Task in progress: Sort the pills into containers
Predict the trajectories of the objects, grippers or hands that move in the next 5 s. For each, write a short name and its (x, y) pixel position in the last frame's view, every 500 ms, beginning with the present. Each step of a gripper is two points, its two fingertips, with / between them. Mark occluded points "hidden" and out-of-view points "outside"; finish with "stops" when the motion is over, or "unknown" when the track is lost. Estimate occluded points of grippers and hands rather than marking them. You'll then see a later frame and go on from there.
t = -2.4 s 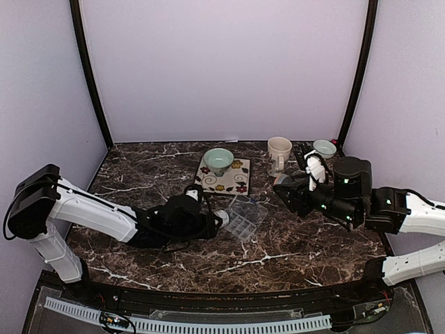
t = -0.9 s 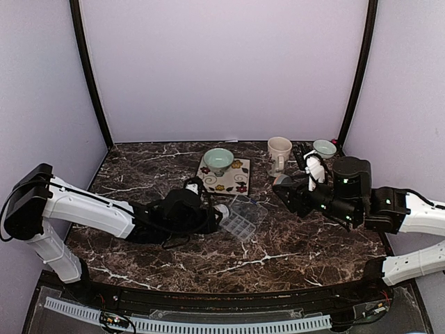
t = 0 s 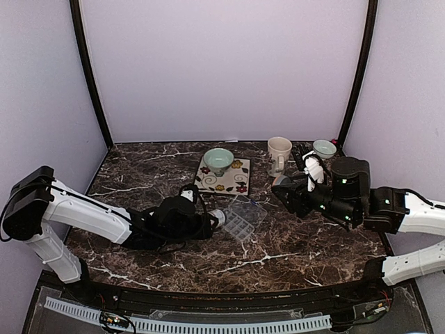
white and orange pill bottle: (214, 219) (213, 218) (205, 221) (214, 210) (217, 202) (220, 198) (216, 193) (214, 193) (213, 194) stops
grey bottle cap with orange rim: (281, 183) (281, 182) (280, 182) (276, 179) (267, 170) (256, 169) (249, 179) (244, 187) (240, 193) stops
robot's left gripper: (202, 220)/(217, 220) (203, 219)/(217, 218) (196, 222)/(208, 221) (204, 211)/(211, 210) (214, 203)/(214, 202) (217, 201)/(211, 199) (215, 194)/(207, 191) stops
robot's right gripper: (274, 187)/(287, 179) (274, 186)/(287, 178) (274, 186)/(287, 178) (269, 185)/(281, 177) (261, 175)/(271, 166) (249, 175)/(259, 165) (244, 184)/(253, 173) (240, 195)/(248, 183) (237, 199)/(244, 188) (234, 199)/(241, 187) (232, 200)/(239, 188)

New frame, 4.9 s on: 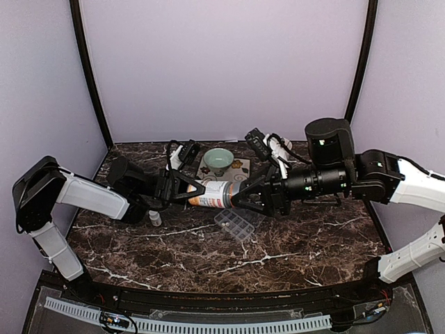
white and orange pill bottle: (210, 193) (210, 191) (212, 187) (214, 183) (215, 178) (213, 171) (209, 168) (210, 168) (212, 167) stops
grey bottle cap with orange rim: (236, 193) (236, 192) (237, 188) (240, 184) (240, 178) (241, 168) (237, 161) (233, 158) (231, 154) (228, 151) (227, 148)
robot's left gripper: (215, 196)/(204, 191) (216, 193)/(204, 189) (218, 190)/(206, 186) (221, 188)/(208, 184) (221, 180)/(210, 180) (218, 169)/(212, 178) (210, 162)/(211, 179) (210, 165)/(218, 187) (205, 161)/(219, 182) (202, 156)/(218, 175) (201, 158)/(218, 174)
robot's right gripper: (232, 200)/(239, 188) (232, 198)/(239, 186) (232, 197)/(239, 184) (233, 195)/(241, 182) (234, 181)/(241, 174) (234, 170)/(240, 169) (229, 158)/(233, 163) (226, 156)/(231, 163) (222, 151)/(229, 159) (219, 145)/(227, 153) (220, 142)/(228, 151)

